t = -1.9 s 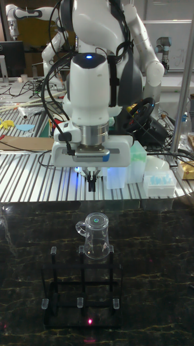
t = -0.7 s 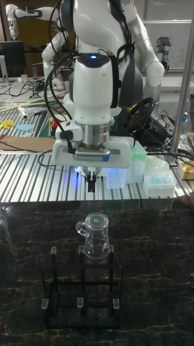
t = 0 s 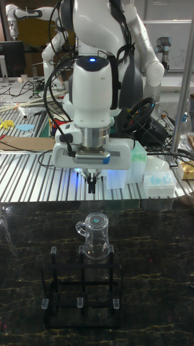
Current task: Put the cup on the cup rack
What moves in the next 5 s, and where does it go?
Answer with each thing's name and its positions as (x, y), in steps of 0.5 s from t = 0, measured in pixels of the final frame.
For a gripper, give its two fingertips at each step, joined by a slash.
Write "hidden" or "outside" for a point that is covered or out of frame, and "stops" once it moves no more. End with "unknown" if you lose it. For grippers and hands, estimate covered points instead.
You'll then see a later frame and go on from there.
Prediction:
robot gripper: (90, 193)/(94, 193) (90, 198)/(94, 198) (90, 204)/(94, 204) (91, 207)/(95, 207) (92, 209)/(95, 209) (92, 210)/(96, 210) (93, 210)/(96, 210) (93, 211)/(97, 211) (93, 211)/(97, 211) (94, 212)/(97, 212) (94, 214)/(98, 214)

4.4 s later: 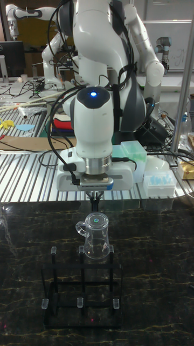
robot gripper: (93, 212)/(97, 212) (94, 214)/(98, 214) (95, 216)/(99, 216) (96, 218)/(99, 218) (94, 220)/(98, 220) (94, 220)/(98, 220) (94, 220)/(98, 220) (88, 220)/(104, 221) (83, 220)/(109, 221) (81, 221)/(111, 222) (81, 223)/(111, 223)

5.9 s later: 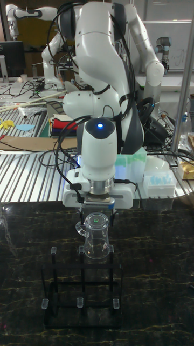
clear plastic cup with handle: (96, 236) (96, 236) (96, 236) (96, 236) (96, 236) (96, 236) (95, 236) (95, 235) (95, 228) (94, 221) (94, 215)
robot gripper: (82, 225)/(112, 226) (82, 226)/(111, 227) (81, 228)/(111, 228) (82, 228)/(111, 228) (82, 228)/(110, 229) (82, 228)/(110, 229) (83, 228)/(110, 228) (83, 228)/(109, 228) (83, 220)/(109, 220) (82, 212)/(109, 213) (81, 205)/(110, 207)

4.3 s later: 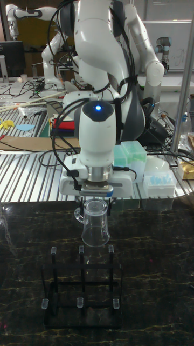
clear plastic cup with handle: (94, 223) (94, 217) (94, 212) (91, 209) (89, 209) (88, 210) (86, 211) (85, 213) (84, 218) (83, 222) (82, 226)
robot gripper: (82, 215)/(109, 216) (81, 208)/(110, 209) (81, 201)/(110, 203) (77, 198)/(106, 201) (75, 198)/(105, 201) (74, 198)/(104, 202) (72, 199)/(103, 203) (71, 201)/(102, 205) (70, 206)/(101, 209) (68, 210)/(100, 214) (67, 214)/(99, 218)

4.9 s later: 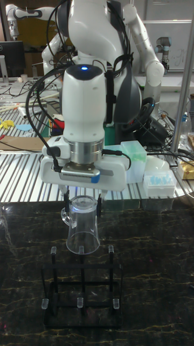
clear plastic cup with handle: (82, 225) (82, 230) (83, 236) (83, 241) (82, 245) (81, 249) (81, 253) (82, 255) (81, 258) (81, 261) (81, 263)
robot gripper: (67, 213)/(99, 216) (67, 218)/(99, 222) (67, 223)/(100, 227) (67, 228)/(100, 232) (66, 233)/(99, 236) (65, 237)/(97, 241) (65, 241)/(97, 244) (66, 243)/(98, 247) (66, 246)/(97, 250) (65, 249)/(97, 253) (65, 251)/(96, 256)

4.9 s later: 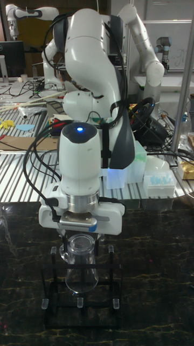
clear plastic cup with handle: (81, 263) (81, 264) (80, 265) (80, 266) (80, 267) (80, 267) (80, 267) (80, 267) (81, 266) (82, 265) (83, 265)
robot gripper: (65, 251)/(96, 255) (65, 252)/(96, 257) (65, 253)/(96, 258) (65, 254)/(96, 259) (65, 255)/(95, 259) (64, 255)/(95, 260) (64, 255)/(95, 261) (64, 255)/(95, 261) (63, 255)/(96, 261) (62, 255)/(97, 261) (60, 253)/(97, 260)

